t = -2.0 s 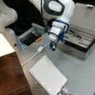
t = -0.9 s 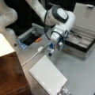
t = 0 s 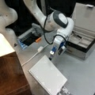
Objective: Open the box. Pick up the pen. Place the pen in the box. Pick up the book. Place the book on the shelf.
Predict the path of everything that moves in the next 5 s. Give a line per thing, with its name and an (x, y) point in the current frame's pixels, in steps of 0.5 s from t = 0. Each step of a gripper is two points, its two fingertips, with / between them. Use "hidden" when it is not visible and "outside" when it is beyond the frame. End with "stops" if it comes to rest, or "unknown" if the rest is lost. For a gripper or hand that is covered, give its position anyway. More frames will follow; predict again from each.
white spiral notebook: (48, 76) (48, 76) (48, 76) (48, 76) (48, 76) (48, 77) (48, 75) (47, 71) (46, 68) (45, 64) (43, 60)
gripper: (52, 55)/(50, 60) (54, 58)/(50, 62) (54, 60)/(49, 64) (54, 60)/(49, 64) (53, 61)/(50, 63) (50, 64)/(50, 64) (50, 62)/(50, 63) (50, 57)/(49, 58) (49, 54)/(49, 55) (47, 52)/(47, 52) (48, 46)/(47, 46)

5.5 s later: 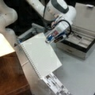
white spiral notebook: (41, 55) (37, 49) (35, 46) (31, 44) (26, 46) (18, 49) (13, 52) (10, 54) (7, 55) (4, 58) (3, 59)
gripper: (46, 42)/(46, 43) (44, 37)/(43, 38) (41, 34)/(41, 34) (39, 31)/(39, 32) (35, 33)/(35, 33) (28, 37)/(27, 37) (25, 38)/(24, 39) (20, 41)/(20, 41) (18, 42)/(18, 42) (14, 44)/(14, 44) (12, 45)/(12, 45)

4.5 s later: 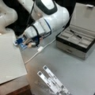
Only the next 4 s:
white spiral notebook: (4, 58) (3, 59) stops
gripper: (14, 44)/(14, 44) (12, 45)/(12, 45) (11, 43)/(11, 45) (12, 41)/(12, 44) (21, 38)/(19, 41) (29, 34)/(30, 36) (40, 38)/(44, 37) (45, 44)/(52, 39) (48, 48)/(56, 41)

